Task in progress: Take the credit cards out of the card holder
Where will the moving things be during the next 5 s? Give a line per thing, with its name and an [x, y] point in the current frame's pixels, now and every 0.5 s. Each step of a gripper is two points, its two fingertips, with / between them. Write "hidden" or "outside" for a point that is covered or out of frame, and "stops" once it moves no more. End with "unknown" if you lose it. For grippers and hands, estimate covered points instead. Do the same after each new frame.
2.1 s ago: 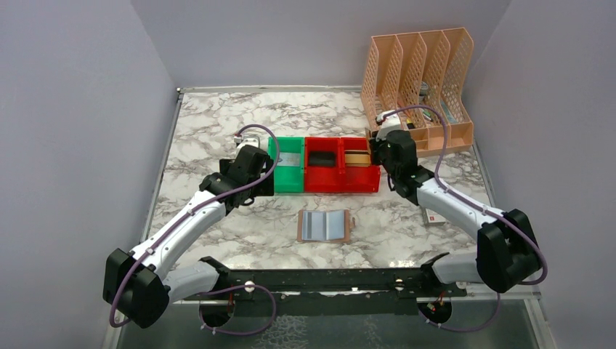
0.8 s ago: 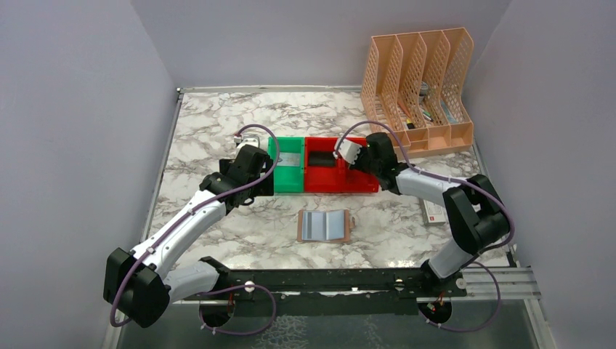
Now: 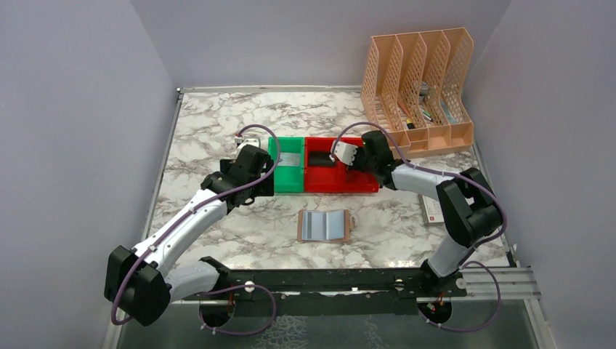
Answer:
robot's left gripper: [236, 186]/[265, 186] [236, 186]/[265, 186] [236, 186]/[265, 186] [233, 184]/[263, 183] [231, 183]/[261, 182] [231, 183]/[261, 182] [231, 184]/[261, 183] [250, 190]/[276, 190] [283, 205]/[304, 206] [297, 216]/[311, 217] [307, 219]/[316, 220]
robot's right gripper: [359, 159]/[360, 155] [359, 163]/[361, 157] [355, 148]/[369, 135] [336, 183]/[351, 181] [312, 210]/[328, 206] [314, 218]/[325, 216] [319, 221]/[322, 220] [321, 220]/[322, 220] [321, 220]/[322, 220] [324, 221]/[324, 221] [328, 222]/[328, 223]

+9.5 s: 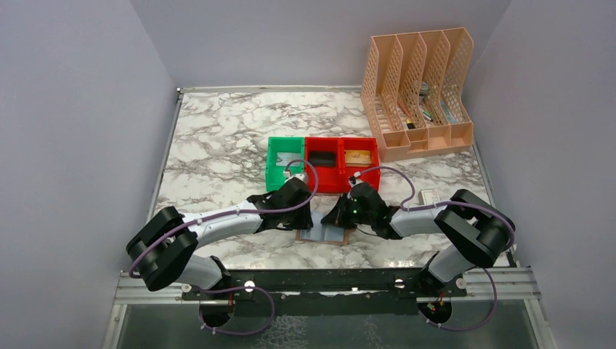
silver credit card: hidden hidden hidden hidden hidden [317, 227] [319, 227] [323, 227] [327, 228] [330, 228] [332, 228]
robot's left gripper: [306, 225]/[313, 225] [307, 225]/[314, 225] [309, 224]/[314, 224] [316, 224]/[320, 224] [314, 226]/[318, 226] [314, 226]/[320, 226] [327, 226]/[339, 227] [321, 223]/[337, 225] [320, 224]/[334, 225] [327, 227]/[336, 227] [328, 228]/[333, 228]
robot's right gripper: [324, 221]/[325, 221] [324, 221]/[325, 221] [324, 221]/[325, 221] [324, 220]/[325, 221] [326, 222]/[328, 222] [337, 218]/[343, 219] [356, 205]/[364, 208] [354, 205]/[361, 207] [339, 217]/[341, 217] [341, 224]/[342, 224] [340, 223]/[343, 224]

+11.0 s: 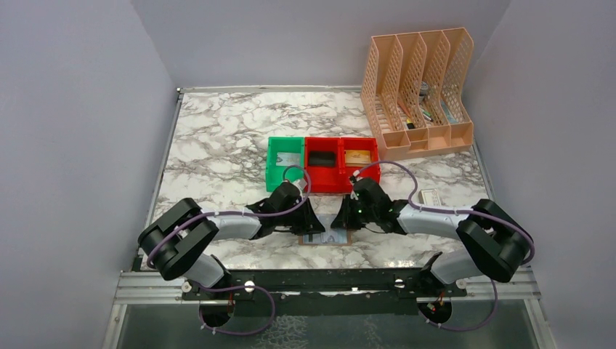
silver credit card: [330, 228] [333, 228] [333, 228] [330, 228] [325, 228] [326, 228] [323, 228] [303, 208] [297, 191] [302, 191] [308, 191]
robot's left gripper: [322, 230]/[325, 229] [324, 231]/[328, 229] [324, 230]/[328, 228] [325, 229]/[327, 228] [317, 225]/[317, 225] [319, 228]/[322, 227] [322, 227]/[323, 227] [302, 208]/[303, 208] [294, 191]/[294, 191] [300, 190]/[300, 190] [304, 191]/[305, 191]
robot's right gripper: [332, 226]/[334, 226] [333, 225]/[335, 225] [339, 227]/[341, 227] [335, 228]/[337, 228] [335, 227]/[337, 228] [335, 227]/[337, 228] [333, 227]/[335, 227] [335, 207]/[347, 208] [335, 193]/[350, 192] [328, 195]/[344, 191] [328, 193]/[339, 189]

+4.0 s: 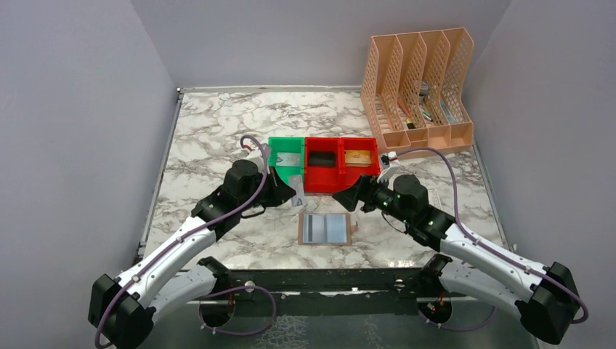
silver credit card: [296, 190] [303, 191] [308, 191] [312, 194] [314, 197] [313, 192] [309, 177] [304, 161] [298, 149] hidden hidden
robot's left gripper: [295, 191]/[295, 191] [300, 190]/[301, 190] [305, 191]/[305, 191] [308, 194]/[308, 194] [311, 199]/[311, 199] [306, 196]/[312, 198] [252, 181]/[280, 178] [209, 182]/[238, 174] [202, 184]/[232, 174] [196, 183]/[226, 171] [194, 182]/[224, 170]
robot's right gripper: [334, 194]/[350, 192] [328, 194]/[345, 190] [327, 194]/[337, 191] [323, 202]/[327, 198] [320, 200]/[320, 198] [319, 199]/[319, 198] [315, 176]/[316, 175] [306, 162]/[307, 161] [296, 147]/[296, 147] [287, 148]/[288, 147] [287, 152]/[287, 151]

